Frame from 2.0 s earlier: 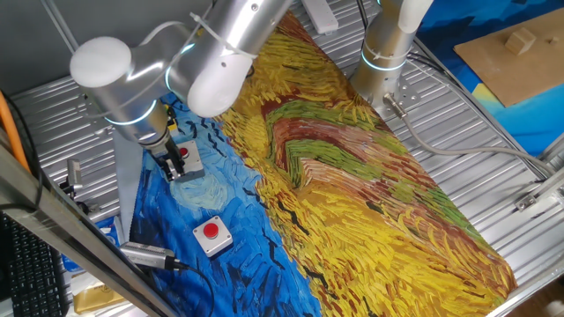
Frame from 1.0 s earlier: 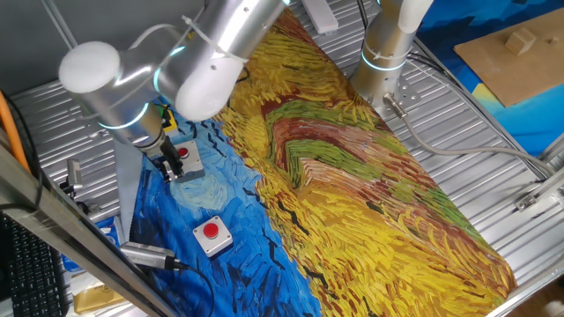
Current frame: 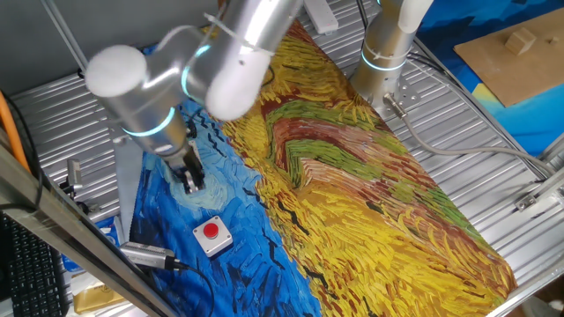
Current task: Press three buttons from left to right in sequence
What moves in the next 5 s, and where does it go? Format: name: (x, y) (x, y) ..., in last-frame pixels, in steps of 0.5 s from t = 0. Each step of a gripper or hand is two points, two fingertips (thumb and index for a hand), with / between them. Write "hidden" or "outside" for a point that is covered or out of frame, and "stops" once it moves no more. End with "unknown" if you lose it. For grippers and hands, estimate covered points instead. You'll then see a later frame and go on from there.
gripper: (200, 185)/(200, 185) (209, 197)/(209, 197) (212, 203)/(212, 203) (216, 210)/(216, 210) (216, 208)/(216, 208) (208, 204)/(208, 204) (208, 204)/(208, 204) (208, 204)/(208, 204) (210, 202)/(210, 202) (213, 223)/(213, 223) (211, 227)/(211, 227)

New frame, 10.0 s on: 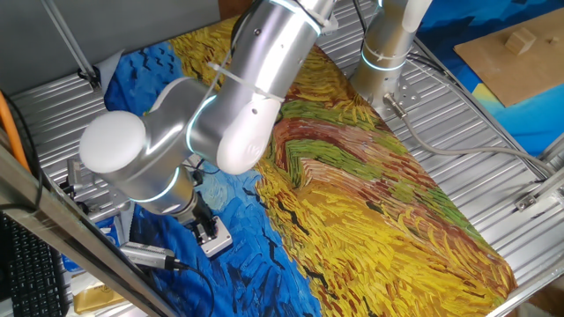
wooden cube: (520, 41) (520, 41) (520, 41) (520, 41) (520, 41) (520, 48) (519, 75) stops
small wooden die: (554, 41) (554, 41) (554, 41) (554, 41) hidden hidden hidden hidden hidden (493, 40) (493, 40)
human hand: outside outside outside (551, 55)/(549, 44) (540, 63)/(538, 53) (514, 60)/(514, 46) (521, 88)/(518, 75) (541, 77)/(537, 65) (541, 75)/(535, 64) (537, 72)/(527, 60) outside

